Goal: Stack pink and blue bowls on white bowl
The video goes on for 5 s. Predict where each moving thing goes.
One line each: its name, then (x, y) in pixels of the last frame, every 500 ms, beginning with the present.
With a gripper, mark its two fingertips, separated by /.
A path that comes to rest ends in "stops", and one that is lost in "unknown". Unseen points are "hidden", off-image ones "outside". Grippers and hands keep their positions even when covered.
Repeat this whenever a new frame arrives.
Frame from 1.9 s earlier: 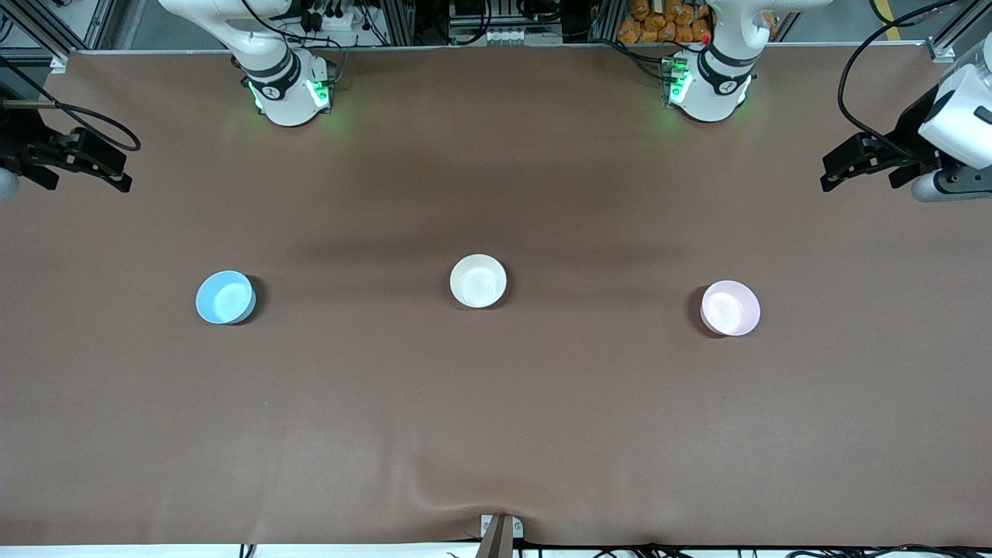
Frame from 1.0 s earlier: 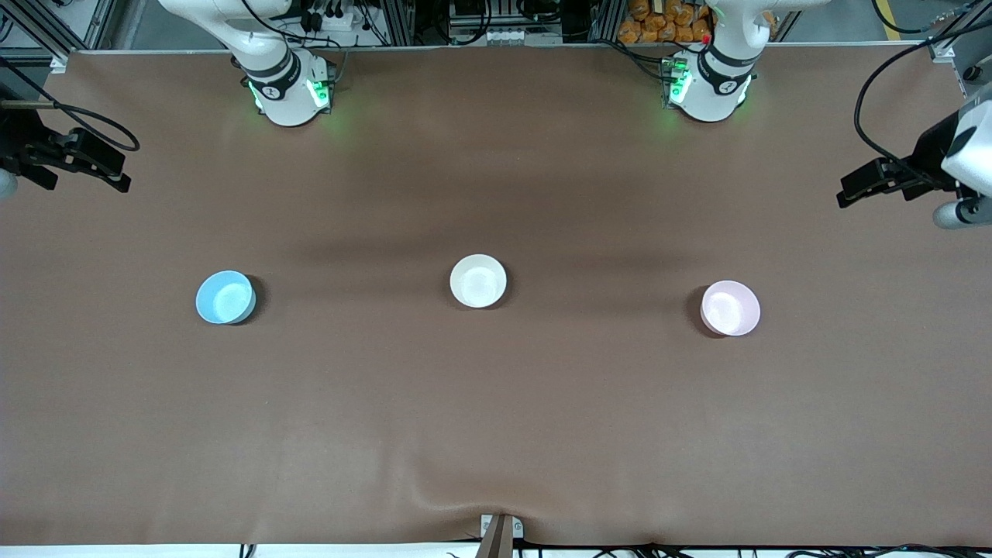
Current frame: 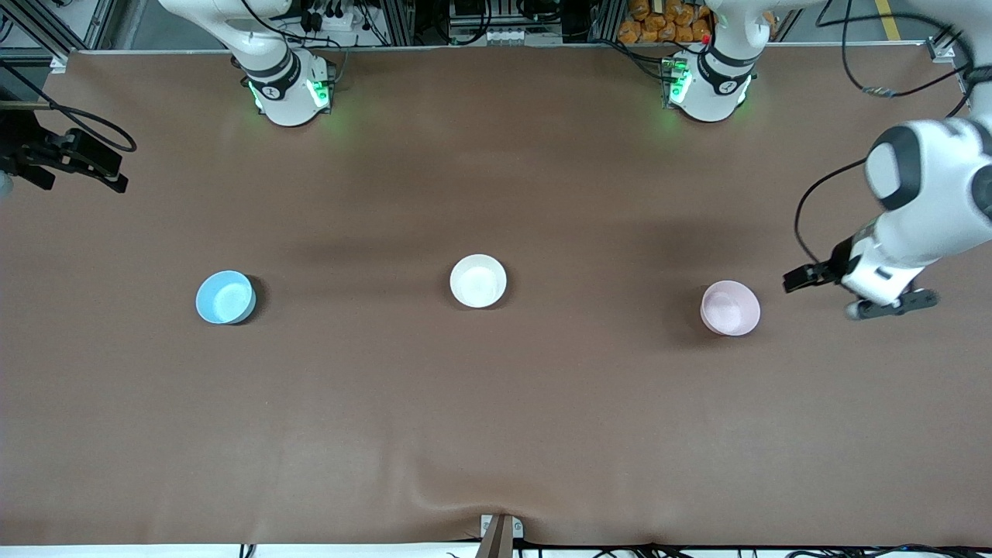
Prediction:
pink bowl: (730, 308) (730, 308) (731, 308) (733, 308) (687, 296) (581, 272) (487, 260) (479, 267) (479, 276) stops
robot's left gripper: (789, 287)/(834, 279) (754, 309)/(793, 302) (752, 308)/(772, 304) (756, 307)/(757, 307) (721, 297)/(723, 297) (602, 269)/(604, 269) (514, 254)/(516, 254) (502, 260)/(503, 259) (505, 266)/(506, 266) (492, 275)/(510, 271) (596, 297)/(642, 277)

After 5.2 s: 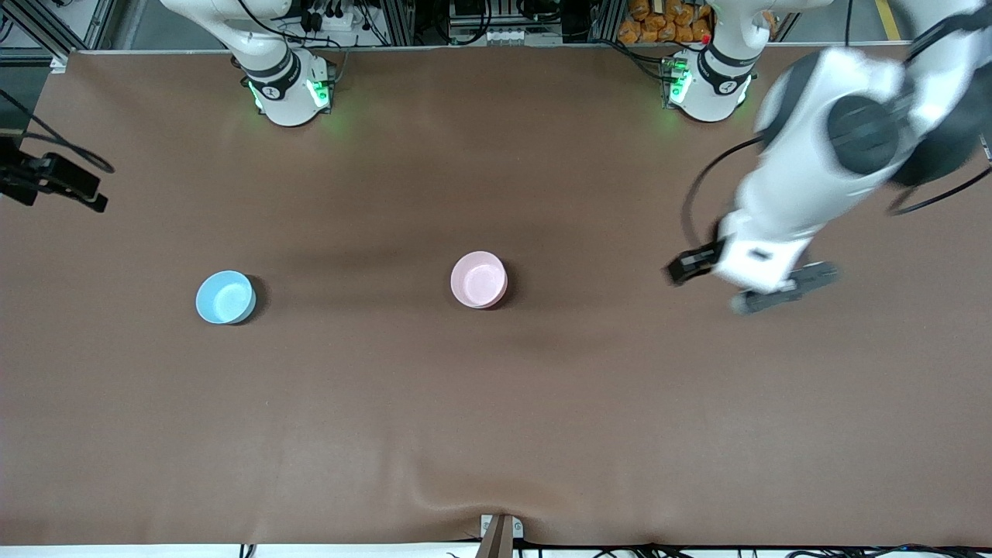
blue bowl: (226, 298) (226, 298) (226, 298) (226, 298) (226, 298) (228, 299) (236, 303) (284, 314) (377, 305) (426, 288) (472, 273)
robot's left gripper: (672, 281)/(722, 262) (805, 241)/(866, 229) (835, 218)/(898, 211) (832, 212)/(895, 206) (834, 210)/(897, 204) (831, 211)/(894, 205) stops
robot's right gripper: (38, 199)/(103, 204) (58, 241)/(117, 247) (99, 290)/(148, 293) (153, 295)/(193, 295) (179, 296)/(202, 297) (198, 297)/(204, 297) (209, 298)/(210, 299) (258, 313)/(259, 313) (361, 294)/(361, 295) (428, 269)/(429, 270) (448, 263)/(449, 264)

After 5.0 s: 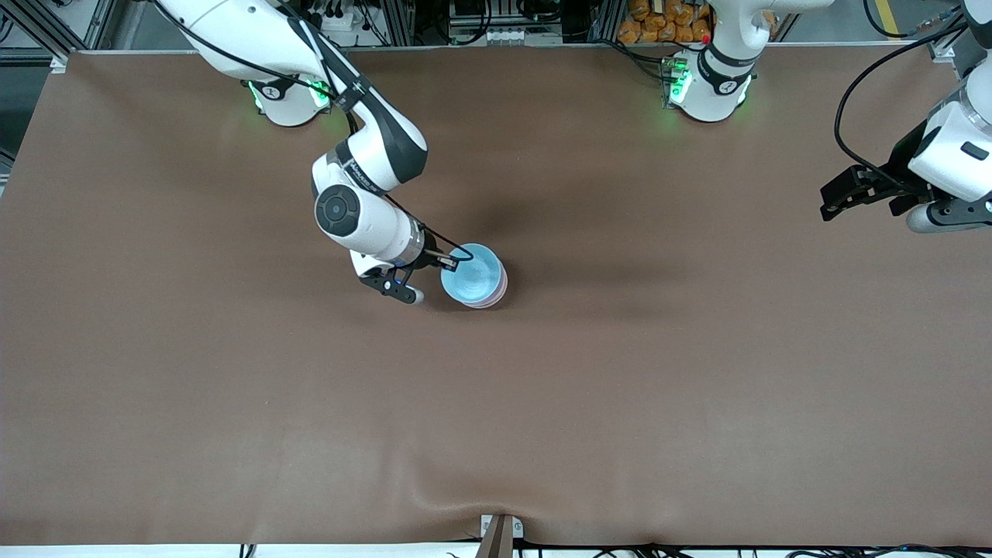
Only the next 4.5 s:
robot's left gripper: (826, 216)/(889, 210) (825, 218)/(888, 213) (825, 219)/(887, 213) (826, 219)/(888, 213) (823, 218)/(885, 213) (809, 206)/(872, 203) (811, 205)/(873, 202) (810, 203)/(873, 200) (811, 201)/(874, 197) (819, 198)/(883, 199)
robot's right gripper: (448, 263)/(448, 263) (455, 266)/(456, 267) (456, 268)/(457, 269) (429, 270)/(456, 282) (307, 325)/(344, 347) (180, 310)/(228, 330) (78, 219)/(141, 232) (97, 189)/(160, 200) (75, 197)/(143, 198) (69, 200)/(139, 199)

